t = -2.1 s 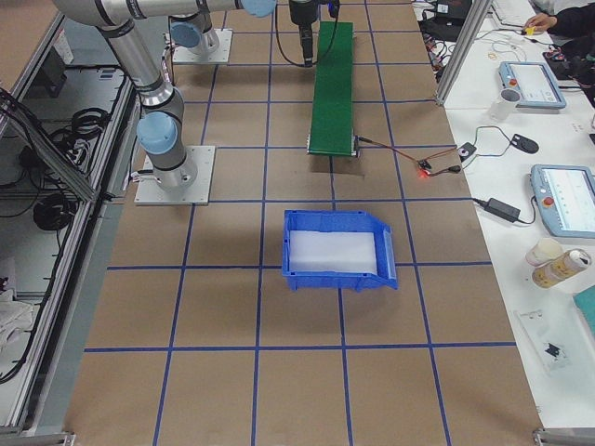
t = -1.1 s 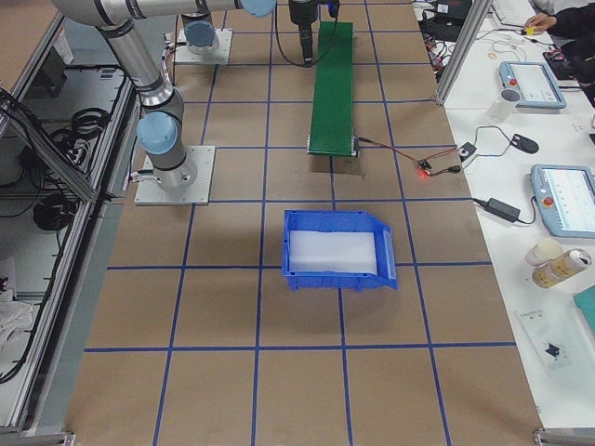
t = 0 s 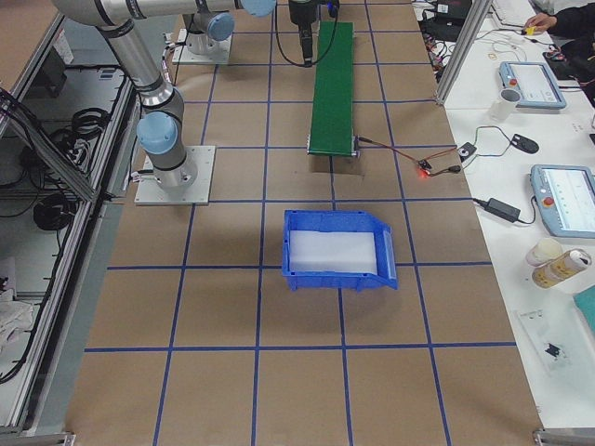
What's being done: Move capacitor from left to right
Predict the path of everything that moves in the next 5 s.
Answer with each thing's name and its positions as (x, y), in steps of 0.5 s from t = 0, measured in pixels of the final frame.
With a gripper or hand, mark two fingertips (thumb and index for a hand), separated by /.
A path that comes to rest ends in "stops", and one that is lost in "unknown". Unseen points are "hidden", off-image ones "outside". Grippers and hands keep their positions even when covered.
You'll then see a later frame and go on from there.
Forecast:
robot's left gripper: outside outside outside outside outside outside outside/(304, 3) outside/(303, 4) outside/(302, 7) stops

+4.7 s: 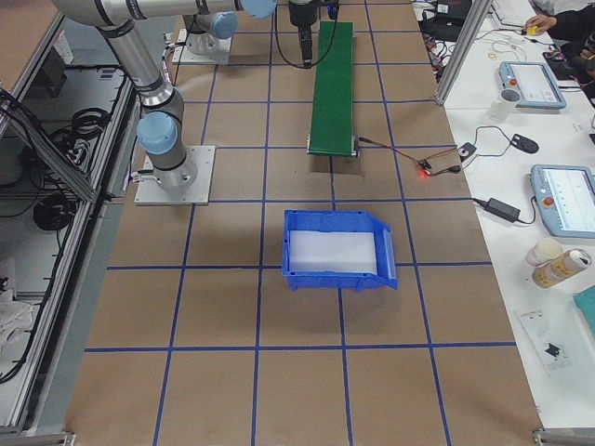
small dark cylindrical capacitor: hidden hidden hidden hidden hidden hidden (343, 19) (340, 23) (337, 27) (335, 33) (335, 40)
robot's left gripper: outside/(300, 6) (299, 2)/(299, 5) outside outside (334, 3)/(334, 7) (343, 14)/(343, 18) (342, 23)/(342, 27) (337, 28)/(338, 31) (335, 30)/(335, 33) (334, 30)/(335, 36) (333, 23)/(336, 33)
robot's right gripper: (307, 52)/(308, 69) (314, 63)/(316, 78) (336, 84)/(338, 98) (339, 91)/(342, 109) (335, 106)/(336, 127) (333, 117)/(335, 138) stops

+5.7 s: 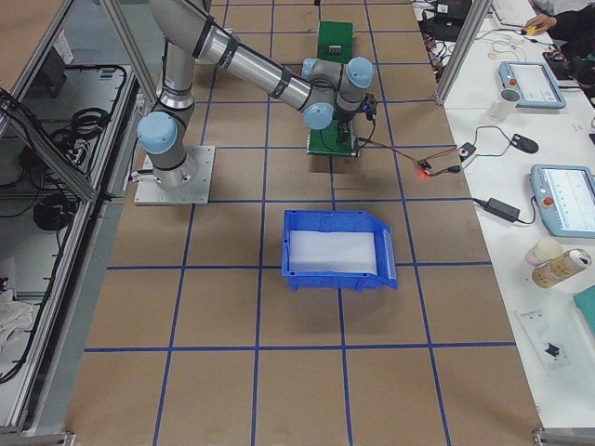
small dark cylindrical capacitor: (335, 48) (335, 55) (335, 59) hidden hidden hidden hidden hidden hidden hidden (338, 131)
robot's left gripper: outside/(318, 9) outside outside stops

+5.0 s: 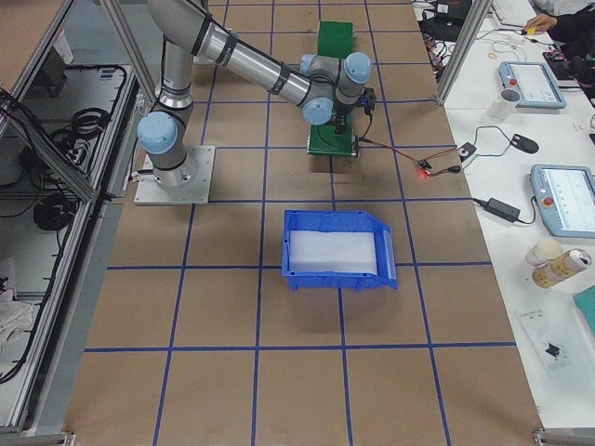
small dark cylindrical capacitor: (338, 131) (338, 130) (337, 129) (340, 135) (349, 166) (347, 217) (347, 241) (346, 245) stops
human hand: (535, 30)/(524, 28) (535, 30)/(524, 28) (535, 30)/(524, 28) (535, 30)/(525, 28) (540, 27)/(531, 25) (558, 20)/(549, 17) (558, 20)/(549, 17) (545, 26)/(536, 23) (534, 32)/(525, 28) stops
robot's right gripper: (336, 111)/(337, 133) (332, 120)/(333, 136) (326, 129)/(327, 136) (338, 131)/(339, 137) (347, 162)/(349, 169) (340, 213)/(345, 222) (333, 248)/(338, 257) (336, 234)/(346, 250) (329, 162)/(346, 183) (319, 87)/(328, 106) (311, 56)/(316, 73)

